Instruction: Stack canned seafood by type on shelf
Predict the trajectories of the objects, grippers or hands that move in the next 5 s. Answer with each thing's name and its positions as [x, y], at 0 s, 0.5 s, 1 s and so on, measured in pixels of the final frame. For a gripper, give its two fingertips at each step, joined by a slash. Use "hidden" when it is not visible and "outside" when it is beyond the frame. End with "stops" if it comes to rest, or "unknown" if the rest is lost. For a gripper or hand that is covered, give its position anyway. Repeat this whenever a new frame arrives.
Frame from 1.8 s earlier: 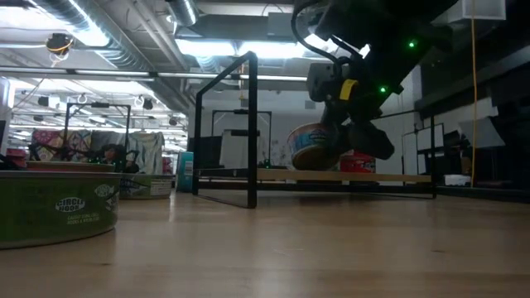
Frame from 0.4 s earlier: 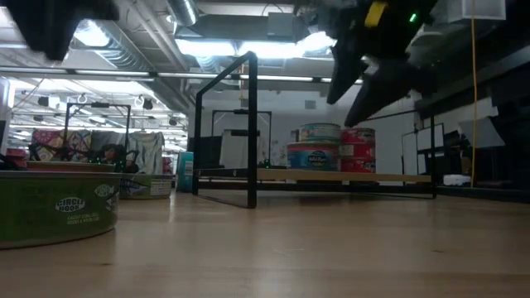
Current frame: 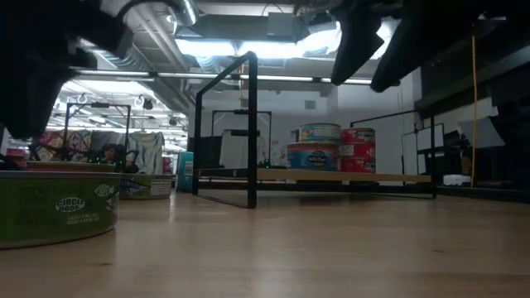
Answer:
blue and pink Wild Planet can: [70, 184] [72, 184] [73, 184] [76, 184] [84, 184] [104, 182] [129, 175] [163, 169] [187, 164] [199, 158] [256, 122]
robot's left gripper: [33, 137]/[20, 139] [68, 164]/[61, 169] [72, 170]/[65, 176] [72, 173]/[70, 174] [76, 172]/[76, 172] [107, 160]/[107, 160] [134, 148]/[134, 148] [177, 134]/[177, 134] [194, 115]/[194, 115] [187, 107]/[188, 88] [150, 103]/[146, 72]
robot's right gripper: [370, 91]/[333, 86] [365, 71]/[324, 74] [363, 69]/[323, 73] [344, 50]/[308, 60] [315, 61]/[282, 65] [259, 132]/[236, 102] [214, 187]/[201, 135] [202, 195]/[197, 140] [203, 184]/[200, 141] [211, 185]/[205, 146] [268, 152]/[251, 108]

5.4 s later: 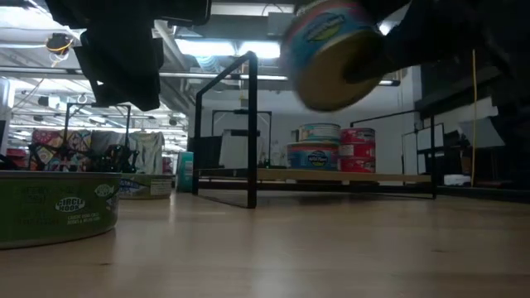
blue and pink Wild Planet can: [333, 55] [340, 75] [320, 108] [320, 115] [320, 120] [319, 120] [317, 122] [315, 123] stops
robot's left gripper: [152, 103]/[149, 74] [163, 105]/[159, 80] [164, 105]/[158, 81] [164, 106]/[158, 81] [164, 106]/[158, 81] [164, 106]/[158, 81] [165, 106]/[159, 81] [165, 106]/[159, 81] [167, 104]/[161, 79] [201, 72]/[197, 40] outside
robot's right gripper: [341, 79]/[326, 50] [347, 88]/[342, 65] [327, 118]/[322, 99] [327, 131]/[320, 114] [330, 137]/[322, 121] [330, 137]/[321, 121] [325, 134]/[317, 117] [320, 132]/[311, 114] [319, 137]/[309, 120] [318, 133]/[309, 116] [318, 137]/[309, 121]

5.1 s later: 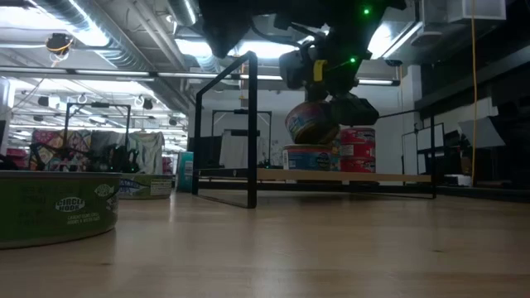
blue and pink Wild Planet can: [307, 157] [304, 157] [302, 157] [300, 157] [299, 157] stops
blue and pink Wild Planet can: [312, 124] [300, 122] [300, 122] [300, 122] [301, 123] [300, 123] stops
robot's left gripper: outside outside outside outside outside [138, 29]/[132, 20] [129, 43]/[124, 36] [126, 65]/[120, 60] [119, 89]/[113, 86] stops
robot's right gripper: [318, 138]/[308, 121] [304, 135]/[297, 119] [304, 133]/[297, 117] [310, 134]/[303, 118] [310, 135]/[302, 119] [309, 135]/[301, 119] [308, 138]/[300, 122] [301, 136]/[295, 120] [302, 134]/[296, 117] [302, 134]/[296, 118] [299, 139]/[296, 125]

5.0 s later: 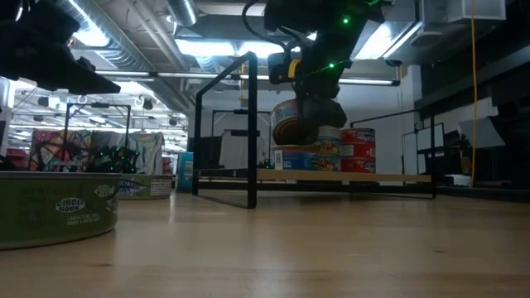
blue and pink Wild Planet can: [296, 158] [294, 158] [292, 158] [290, 158] [287, 158] [287, 158] [286, 158] [283, 158] stops
blue and pink Wild Planet can: [296, 123] [294, 125] [293, 127] [292, 127] [290, 127] stops
robot's left gripper: [119, 89]/[113, 86] [119, 89]/[113, 86] [119, 89]/[113, 86] [119, 89]/[113, 86] [119, 89]/[113, 86] [119, 89]/[113, 86] [119, 89]/[113, 86] [119, 89]/[113, 86] [119, 89]/[113, 86] [119, 89]/[113, 86] [126, 61]/[122, 50]
robot's right gripper: [299, 139]/[296, 125] [301, 147]/[294, 125] [302, 145]/[293, 121] [297, 134]/[289, 111] [298, 137]/[290, 117] [299, 140]/[290, 121] [294, 138]/[287, 119] [293, 135]/[288, 121] [293, 131]/[290, 120] stops

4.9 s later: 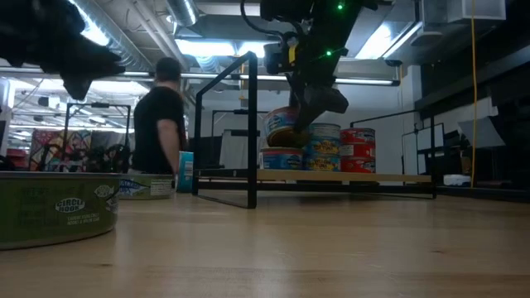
robot's left gripper: [124, 70]/[120, 60] [127, 57]/[123, 47] [127, 57]/[123, 47] [127, 58]/[123, 47] [127, 58]/[123, 47] [126, 64]/[122, 53] [152, 59]/[150, 49] [186, 25]/[187, 14] [202, 76]/[210, 70] [197, 114]/[207, 110] [178, 142]/[199, 137]
robot's right gripper: [297, 130]/[292, 118] [294, 126]/[290, 114] [287, 127]/[284, 116] [286, 130]/[283, 120] [287, 133]/[282, 118] [296, 137]/[289, 123] [292, 118]/[282, 103] [296, 57]/[285, 46] [358, 37]/[336, 28] [364, 36]/[341, 28] [366, 36]/[342, 29]

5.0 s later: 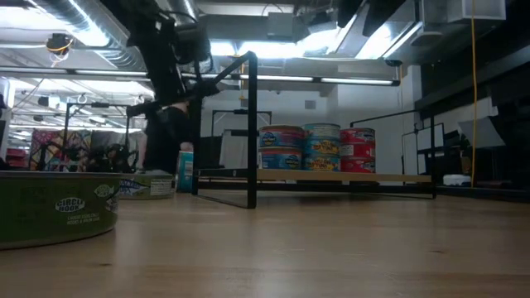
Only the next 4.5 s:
teal seafood can: [186, 172] [186, 172] [186, 172] [186, 172] [193, 158] [223, 108] [267, 44] [291, 5] [296, 1] [296, 1]
robot's left gripper: [178, 142]/[199, 137] [177, 159]/[198, 154] [178, 171]/[200, 167] [180, 171]/[195, 169] [185, 166]/[196, 164] [214, 111]/[222, 106] [258, 55]/[262, 47] [277, 11]/outside outside outside
robot's right gripper: [366, 36]/[342, 29] [365, 36]/[342, 29] [370, 37]/[345, 29] outside outside/[386, 1] [390, 37]/[378, 33] [349, 29]/[339, 30] outside outside outside

